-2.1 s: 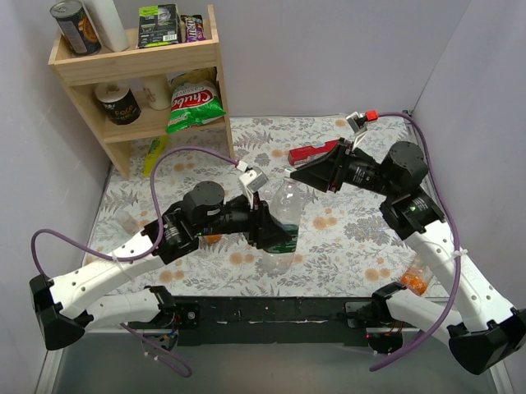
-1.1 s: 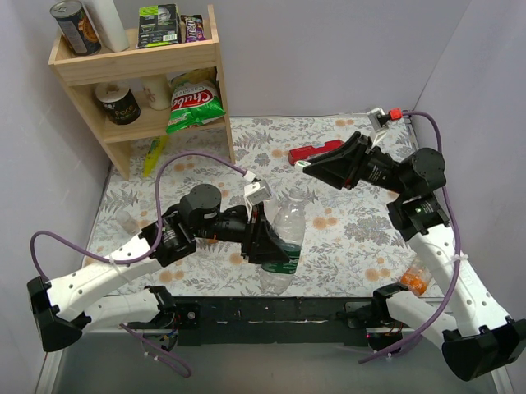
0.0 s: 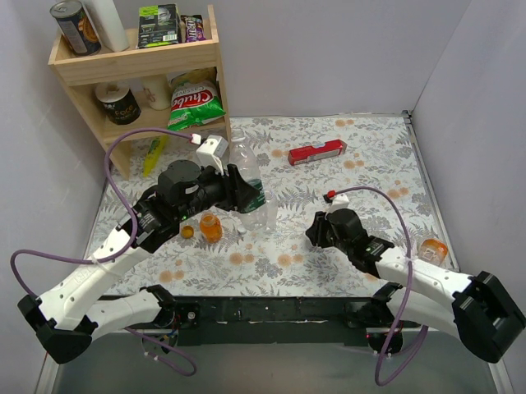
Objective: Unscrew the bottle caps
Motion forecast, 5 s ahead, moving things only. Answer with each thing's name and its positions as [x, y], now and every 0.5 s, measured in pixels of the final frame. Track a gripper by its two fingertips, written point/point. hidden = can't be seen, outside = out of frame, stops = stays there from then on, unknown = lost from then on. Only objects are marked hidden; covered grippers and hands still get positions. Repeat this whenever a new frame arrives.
clear bottle with green label: [247, 184] [247, 185] [247, 184] [250, 184] [264, 196] [274, 210] [276, 214] [282, 213] [312, 212] [328, 203] [327, 199]
robot's left gripper: [248, 187]/[258, 190] [247, 190]/[257, 193] [247, 188]/[258, 190] [249, 188]/[259, 191] [266, 204]/[273, 211] [276, 215]/[282, 222] [278, 217]/[283, 224] [277, 216]/[285, 227] [262, 186]/[282, 203] [219, 166]/[245, 166] [220, 170]/[245, 171]
robot's right gripper: [308, 231]/[315, 230] [300, 228]/[307, 227] [291, 220]/[298, 218] [292, 229]/[310, 224] [313, 158]/[332, 155] [283, 163]/[290, 160] [283, 169]/[291, 167] [286, 173]/[289, 172] [321, 162]/[328, 159] [331, 187]/[338, 184] [328, 180]/[336, 177]

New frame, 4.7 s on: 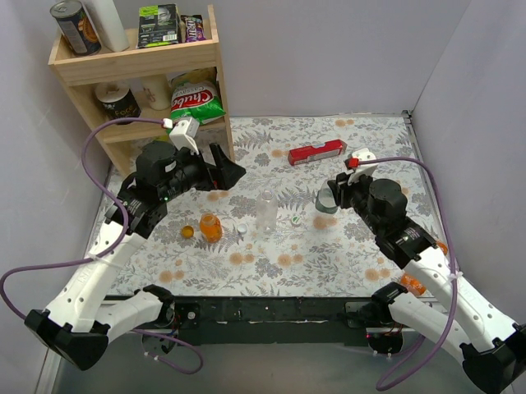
tall bottle with orange label: [422, 267] [422, 267] [422, 267] [422, 267] [422, 267] [422, 267] [421, 265] [418, 262] [417, 262] [413, 159] [304, 151]
robot's left gripper: [219, 169]/[245, 169] [220, 170]/[245, 171] [221, 171]/[246, 172] [221, 173]/[246, 174] [220, 176]/[245, 177] [222, 175]/[246, 177] [224, 177]/[247, 180] [226, 178]/[249, 181] [226, 172]/[249, 176] [233, 167]/[254, 173] [247, 173]/[259, 183]
robot's right gripper: [331, 180]/[339, 177] [327, 185]/[334, 182] [325, 188]/[335, 184] [319, 196]/[343, 186] [336, 167]/[367, 162] [425, 200]/[454, 216] [424, 236]/[453, 252] [416, 241]/[442, 255] [418, 246]/[435, 254] [437, 146]/[456, 153] [278, 132]/[290, 128]

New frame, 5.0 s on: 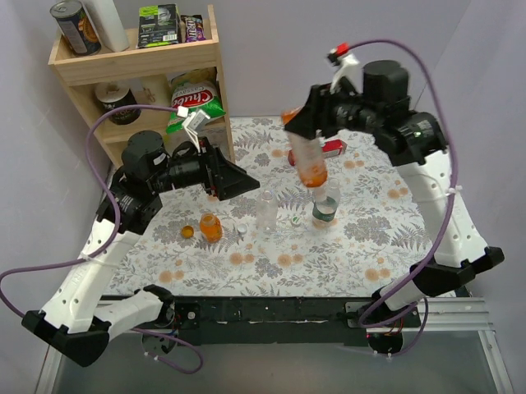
tall bottle with orange label: [306, 150] [271, 171] [256, 183] [254, 184] [244, 172] [228, 154] [223, 149] [223, 151] [226, 155] [260, 187] [281, 246]
robot's left gripper: [247, 173]/[259, 182] [241, 173]/[256, 180] [247, 171]/[260, 176] [259, 175]/[266, 178] [244, 160]/[251, 157] [225, 142]/[230, 136] [221, 140]/[225, 133] [222, 145]/[226, 139] [220, 151]/[230, 136] [196, 143]/[219, 139] [263, 199]/[275, 227]
robot's right gripper: [286, 126]/[299, 122] [240, 155]/[249, 150] [236, 159]/[244, 155] [241, 160]/[249, 157] [282, 162]/[295, 154] [252, 201]/[265, 191] [258, 197]/[270, 187] [252, 192]/[261, 184] [255, 194]/[261, 188] [299, 205]/[305, 201] [317, 264]/[323, 260]

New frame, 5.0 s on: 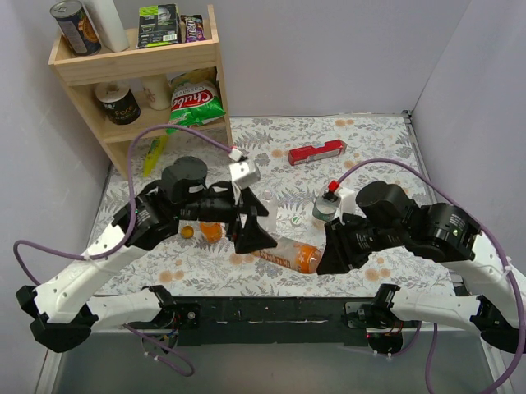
tall bottle with orange label: [281, 252] [275, 287] [267, 287] [263, 288] [258, 276] [256, 265] [257, 261] [257, 258] [257, 258] [261, 262] [264, 272]
robot's left gripper: [269, 214]/[277, 243] [279, 275]/[277, 305] [280, 277]/[279, 308] [279, 290]/[279, 305] [270, 273]/[276, 284] [269, 251]/[277, 260] [269, 250]/[278, 259] [268, 249]/[277, 258] [269, 249]/[277, 257] [274, 254]/[279, 263] [280, 265]/[281, 277]
robot's right gripper: [318, 271]/[324, 266] [313, 293]/[317, 288] [307, 294]/[310, 289] [306, 293]/[309, 288] [289, 251]/[304, 241] [281, 210]/[297, 209] [279, 207]/[288, 207] [276, 208]/[288, 208] [281, 211]/[287, 211] [279, 210]/[282, 209] [275, 223]/[276, 216]

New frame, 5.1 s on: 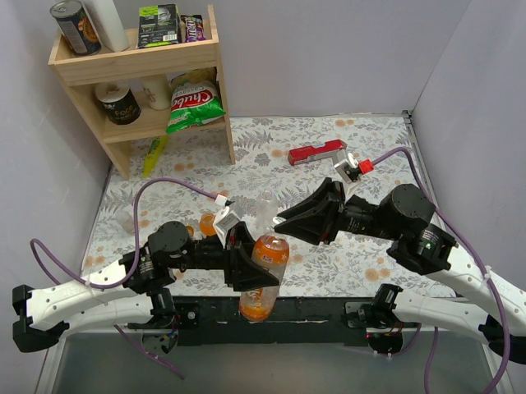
tall bottle with orange label: [265, 274] [264, 267] [264, 259] [266, 259] [268, 261] [270, 263] [264, 260] [261, 257] [259, 252] stops
robot's left gripper: [280, 266]/[280, 278] [277, 256]/[282, 267] [273, 249]/[281, 258] [272, 246]/[280, 255] [272, 248]/[280, 256] [282, 255]/[285, 265] [278, 257]/[279, 268] [271, 250]/[276, 258] stops
robot's right gripper: [275, 225]/[275, 218] [278, 216]/[288, 199] [277, 201]/[294, 198] [273, 208]/[285, 205] [277, 209]/[280, 208] [281, 219]/[284, 214] [279, 225]/[282, 217] [289, 212]/[304, 203] [274, 212]/[289, 210] stops

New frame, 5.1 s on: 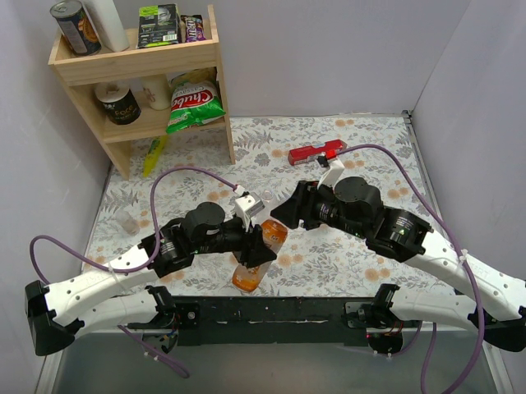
robot's left gripper: [270, 248]/[277, 256] [273, 250]/[278, 258] [281, 259]/[282, 268] [279, 257]/[280, 266] [272, 255]/[276, 263] [269, 245]/[275, 252] [266, 245]/[272, 251] [267, 247]/[273, 254] [270, 250]/[275, 257] [281, 252]/[283, 260] [282, 252]/[283, 260]
robot's right gripper: [271, 212]/[285, 210] [278, 211]/[284, 209] [291, 224]/[294, 218] [295, 226]/[298, 218] [294, 213]/[306, 204] [289, 212]/[305, 211] [279, 213]/[293, 214] [280, 213]/[292, 215] [284, 210]/[291, 211] [293, 215]/[298, 208] [298, 217]/[302, 209]

